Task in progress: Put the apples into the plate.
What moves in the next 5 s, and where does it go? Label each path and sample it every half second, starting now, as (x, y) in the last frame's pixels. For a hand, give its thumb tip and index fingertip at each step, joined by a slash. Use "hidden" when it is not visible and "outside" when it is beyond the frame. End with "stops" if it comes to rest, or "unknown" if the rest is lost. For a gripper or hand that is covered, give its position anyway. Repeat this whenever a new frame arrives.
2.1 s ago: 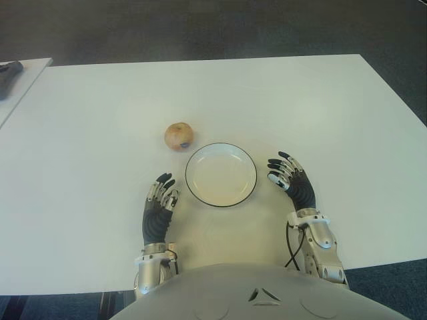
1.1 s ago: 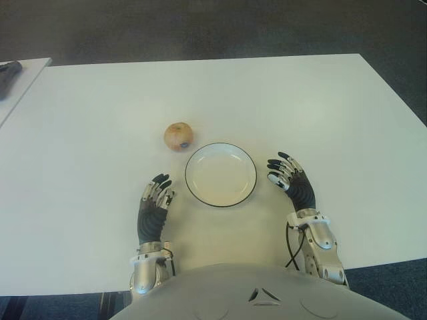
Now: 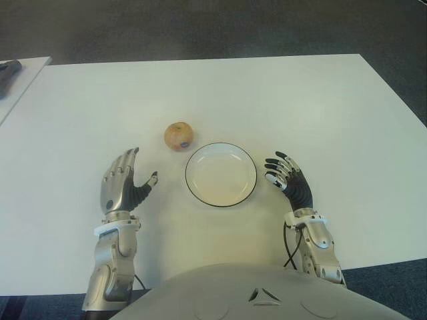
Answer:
left robot hand: (156, 172)/(138, 148) (164, 153)/(141, 126) (172, 136)/(145, 108) (178, 129)/(153, 102) (183, 130)/(161, 105) (189, 134)/(170, 110) (190, 141)/(175, 117) (191, 143)/(176, 118) (193, 141)/(177, 115) (196, 140)/(179, 115) (198, 139)/(180, 115)

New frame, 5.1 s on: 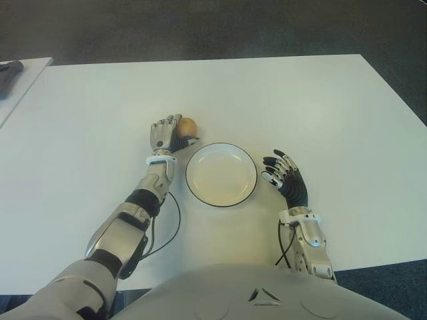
yellow-red apple: (184, 131) (184, 131) (185, 133) (184, 131) (180, 116) (183, 112) (203, 128) (222, 150) (226, 165) stops
left robot hand: (199, 139)/(181, 115) (200, 139)/(181, 116) (202, 139)/(182, 118) (200, 139)/(181, 117) (197, 126)/(176, 100) (199, 124)/(179, 95) (218, 140)/(201, 111) (236, 164)/(222, 134) (238, 180)/(226, 149) stops

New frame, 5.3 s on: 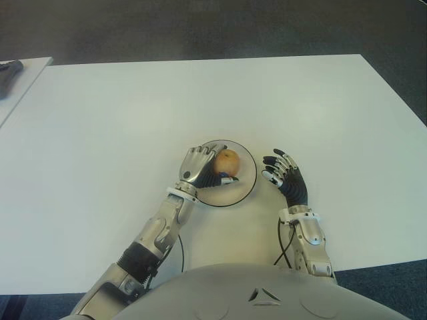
left robot hand: (238, 179)/(226, 147) (236, 179)/(224, 142) (233, 177)/(219, 137) (224, 170)/(206, 131) (206, 160)/(184, 128) (180, 158)/(161, 141) (168, 169)/(160, 159) (171, 174)/(164, 165) (174, 178)/(168, 170) (175, 181)/(171, 175) (176, 186)/(171, 180)
right robot hand: (262, 171)/(274, 149) (262, 171)/(274, 149) (262, 171)/(273, 149) (261, 170)/(273, 148) (260, 170)/(272, 148) (261, 170)/(271, 148) (261, 171)/(270, 149) (262, 173)/(271, 150) (262, 175)/(272, 152) (263, 177)/(274, 154) (266, 180)/(277, 158)

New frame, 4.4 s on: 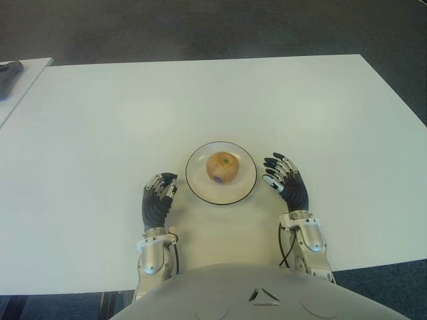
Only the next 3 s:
left robot hand: (175, 181)/(171, 174) (176, 185)/(171, 179) (176, 192)/(171, 185) (176, 197)/(170, 191) (173, 198)/(164, 187) (171, 198)/(158, 183) (169, 198)/(155, 181)
right robot hand: (263, 176)/(273, 153) (265, 179)/(276, 157) (268, 184)/(280, 161) (272, 191)/(284, 167) (273, 193)/(284, 167) (274, 195)/(284, 167) (274, 197)/(284, 167)

